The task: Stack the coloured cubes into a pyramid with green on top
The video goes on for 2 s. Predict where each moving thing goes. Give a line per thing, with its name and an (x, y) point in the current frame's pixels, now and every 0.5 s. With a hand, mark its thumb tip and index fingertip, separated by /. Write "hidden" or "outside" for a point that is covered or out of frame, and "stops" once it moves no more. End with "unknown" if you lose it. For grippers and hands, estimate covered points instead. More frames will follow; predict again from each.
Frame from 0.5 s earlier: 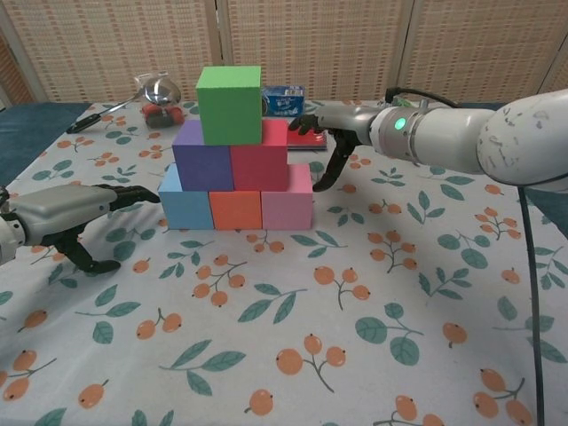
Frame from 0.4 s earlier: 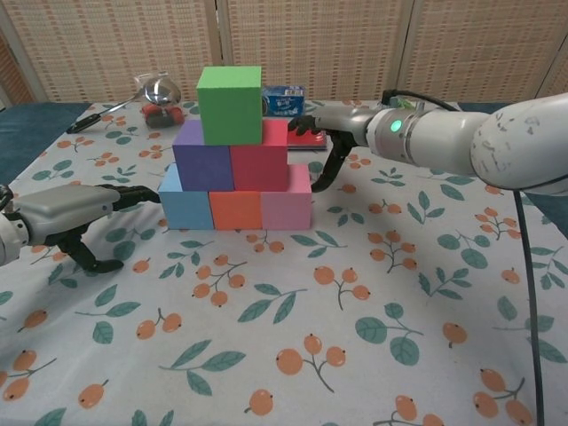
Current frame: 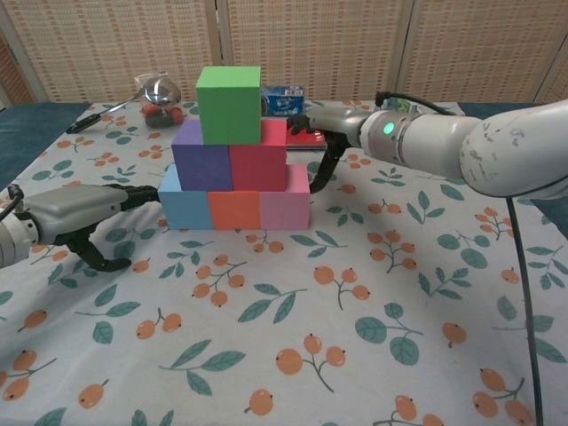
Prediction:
left robot hand: (130, 263)/(160, 199) (122, 263)/(159, 198) (85, 242)/(124, 171) (36, 210)/(72, 132) outside
right robot hand: (310, 191)/(287, 126) (313, 189)/(288, 125) (337, 172)/(310, 106) (370, 149)/(340, 78) outside

